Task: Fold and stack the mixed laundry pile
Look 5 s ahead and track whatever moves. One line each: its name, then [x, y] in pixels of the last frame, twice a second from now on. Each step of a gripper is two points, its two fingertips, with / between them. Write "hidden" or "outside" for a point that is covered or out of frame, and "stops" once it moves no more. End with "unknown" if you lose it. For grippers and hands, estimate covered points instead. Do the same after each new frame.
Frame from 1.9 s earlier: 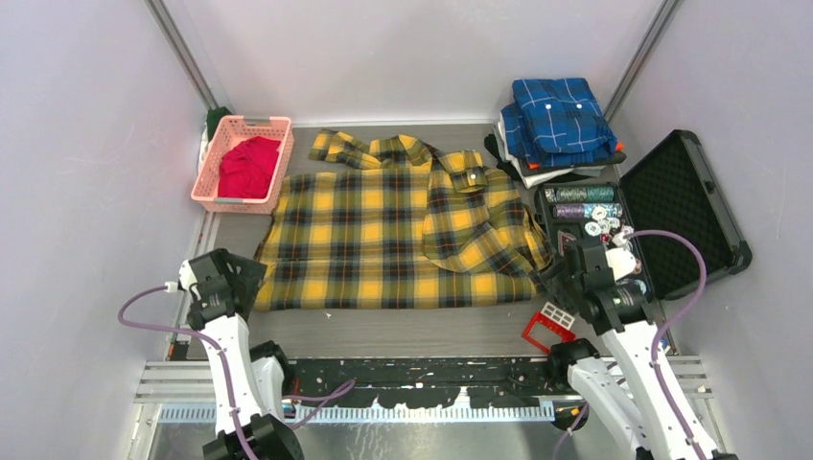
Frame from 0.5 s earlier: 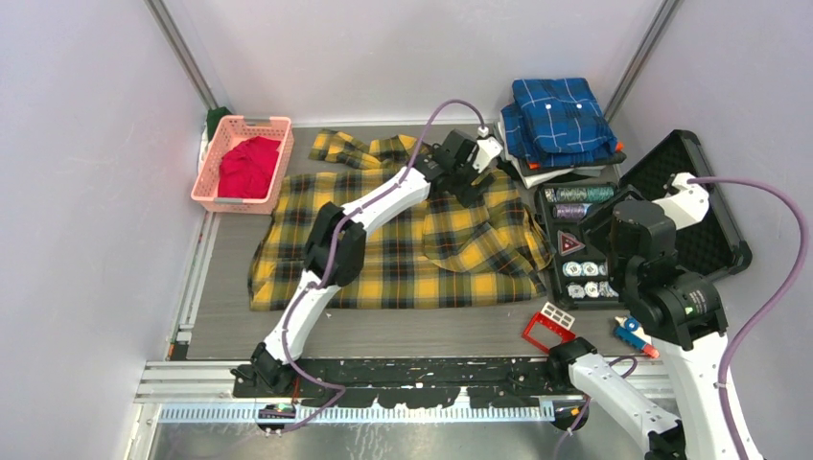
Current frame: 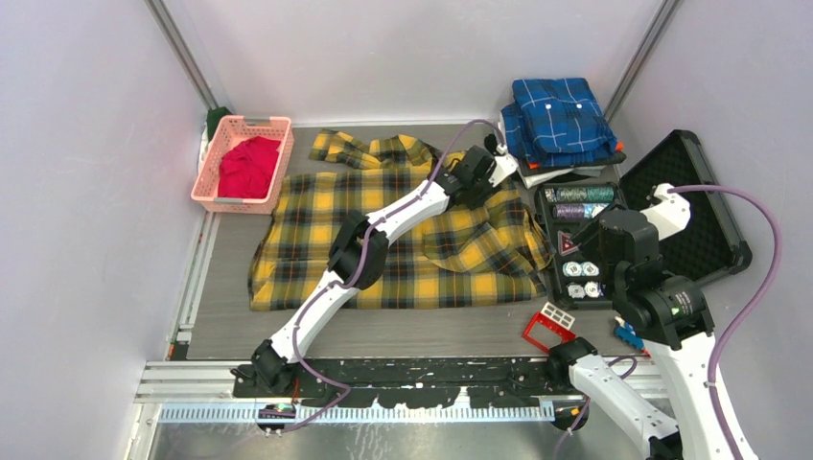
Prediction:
robot's left gripper: [469, 184]/[478, 197] [473, 182]/[473, 182] [433, 162]/[434, 162] [328, 241]/[328, 241] [281, 248]/[281, 248] [240, 263]/[274, 247] [270, 244]/[300, 233] [321, 269]/[347, 267] [312, 270]/[345, 267] [318, 176]/[348, 176] [297, 172]/[324, 173]
robot's right gripper: [583, 224]/[601, 237] [582, 225]/[599, 237] [578, 217]/[595, 229] [562, 212]/[578, 224] [541, 219]/[555, 228] [538, 224]/[551, 233] [488, 233]/[497, 237] [463, 256]/[463, 256] [474, 254]/[477, 255] [469, 211]/[484, 214] [464, 159]/[479, 163]

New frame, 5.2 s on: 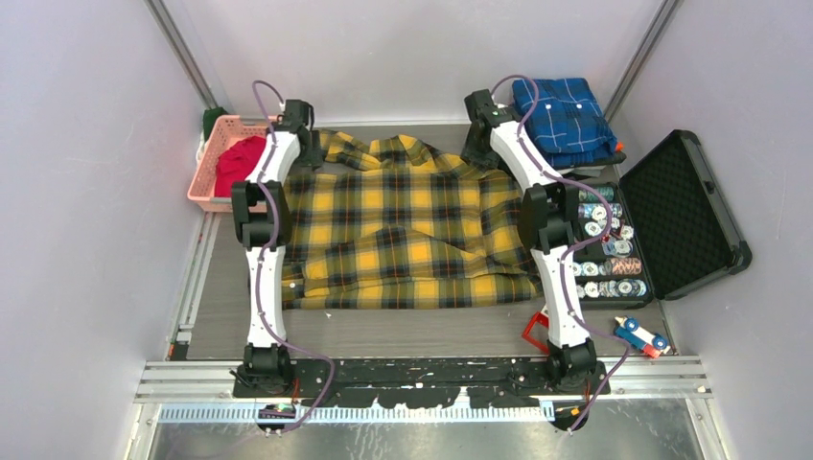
robot's left gripper: [286, 169]/[312, 167] [288, 169]/[313, 166] [296, 179]/[321, 176] [302, 167]/[330, 167] [314, 165]/[333, 171] [330, 179]/[331, 179] [328, 180]/[328, 181] [326, 188]/[327, 188] [324, 188]/[325, 189] [324, 175]/[324, 175] [325, 180]/[325, 180]
robot's right gripper: [469, 164]/[484, 168] [474, 163]/[490, 167] [479, 169]/[494, 173] [477, 170]/[491, 174] [476, 172]/[491, 176] [473, 172]/[488, 176] [474, 153]/[490, 158] [466, 168]/[482, 170] [472, 170]/[472, 170] [464, 150]/[479, 153] [458, 161]/[474, 163]

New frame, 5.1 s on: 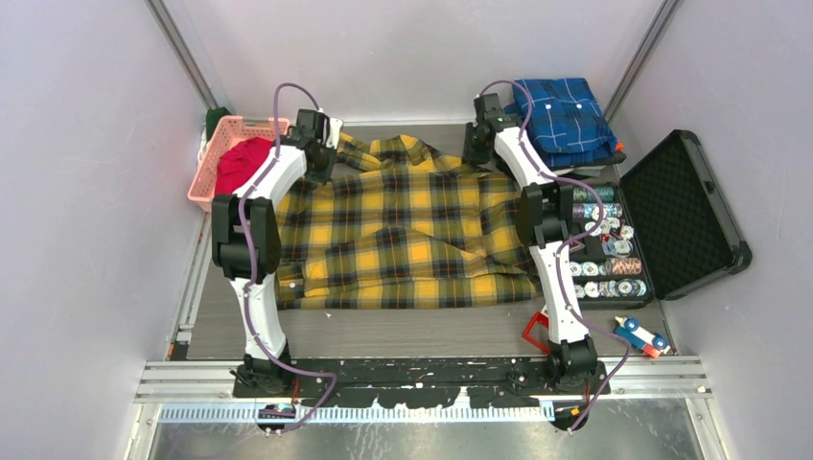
robot's left gripper: [325, 180]/[326, 180] [326, 179]/[326, 179] [324, 182]/[325, 183] [320, 207]/[320, 208] [316, 237]/[319, 237] [297, 225]/[317, 219] [354, 220]/[369, 221] [390, 210]/[397, 211] [386, 221]/[392, 221] stops
robot's right gripper: [461, 163]/[468, 164] [461, 164]/[461, 164] [468, 140]/[468, 140] [475, 171]/[475, 171] [482, 205]/[482, 205] [488, 217]/[488, 217] [478, 210]/[491, 213] [444, 173]/[457, 179] [436, 178]/[447, 183] [439, 180]/[439, 180] [423, 210]/[423, 210]

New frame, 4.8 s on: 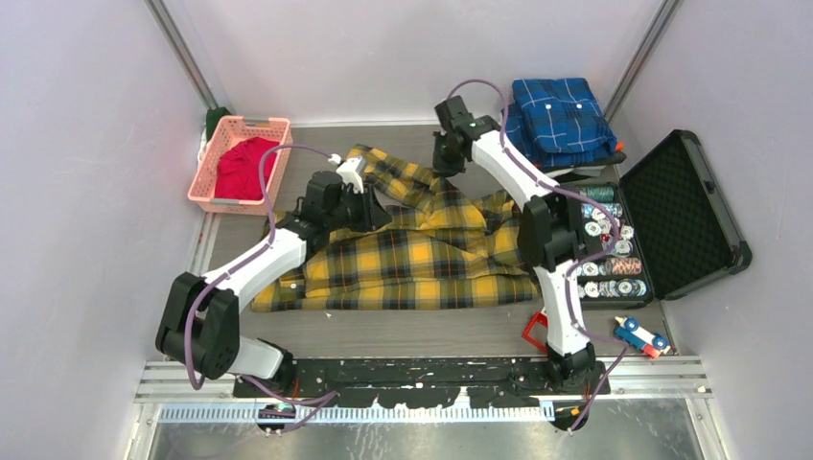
robot's left gripper: [385, 217]/[391, 218] [371, 219]/[388, 219] [378, 175]/[395, 173] [395, 169]/[414, 172] [398, 174]/[401, 175] [410, 181]/[411, 182] [420, 187]/[421, 187] [383, 259]/[408, 272] [395, 222]/[426, 231] [405, 239]/[429, 250] [404, 244]/[405, 244]
robot's right gripper: [435, 178]/[435, 178] [432, 230]/[438, 230] [456, 225]/[470, 225] [469, 256]/[482, 257] [468, 257]/[480, 259] [473, 248]/[485, 249] [472, 211]/[484, 213] [471, 210]/[482, 212] [472, 221]/[482, 223] [507, 241]/[517, 244] [502, 242]/[513, 245]

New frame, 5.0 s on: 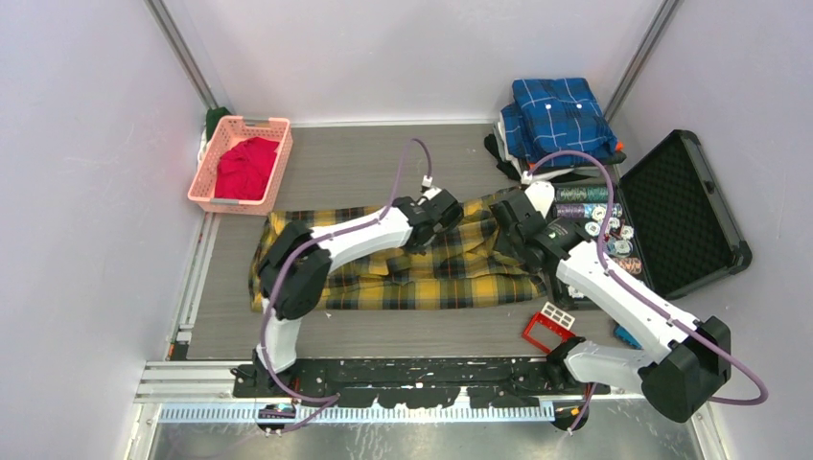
robot's left gripper: [404, 243]/[405, 244] [344, 224]/[345, 224] [314, 232]/[315, 232] [312, 237]/[313, 237] [312, 240]/[313, 240] [308, 240]/[309, 240] [305, 238]/[306, 238] [308, 223]/[308, 222] [290, 208]/[291, 208] [268, 226]/[285, 216] [266, 214]/[298, 197]
robot's right gripper: [502, 242]/[513, 245] [473, 226]/[487, 229] [440, 218]/[455, 218] [439, 232]/[454, 231] [425, 229]/[436, 228] [430, 235]/[430, 235] [432, 240]/[432, 240] [437, 223]/[437, 223] [437, 199]/[437, 199] [441, 212]/[441, 212] [442, 204]/[451, 204]

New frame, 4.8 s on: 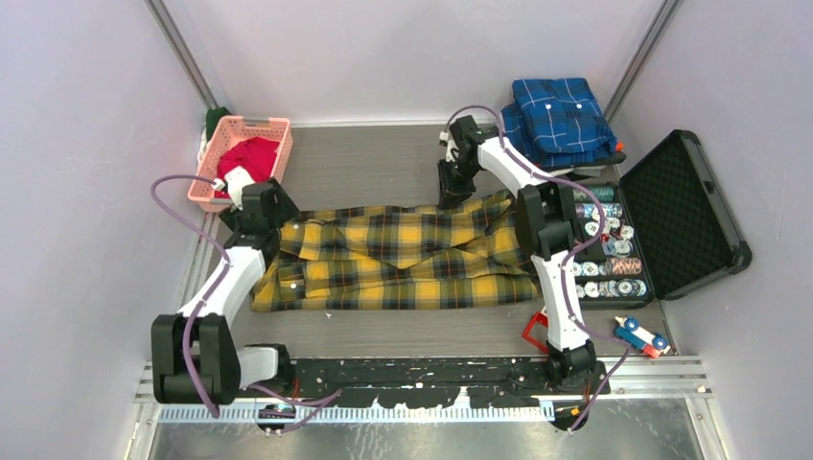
yellow plaid shirt: [401, 253] [401, 253] [401, 251] [391, 248] [393, 247] [405, 246] [406, 245] [406, 245] [406, 245] [406, 244] [393, 232]
robot's left gripper: [253, 225]/[284, 203] [312, 227]/[341, 219] [315, 235]/[346, 230] [309, 255]/[339, 245] [344, 279]/[370, 268] [388, 298]/[411, 286] [381, 304]/[410, 292] [349, 239]/[383, 235] [344, 191]/[373, 190] [360, 181]/[362, 181] [343, 162]/[343, 162]
robot's right gripper: [440, 207]/[447, 207] [454, 228]/[460, 229] [452, 229]/[456, 230] [425, 195]/[429, 197] [384, 176]/[391, 181] [358, 184]/[366, 189] [360, 178]/[377, 184] [415, 141]/[435, 145] [460, 219]/[476, 222] [470, 235]/[485, 238] [471, 235]/[486, 238]

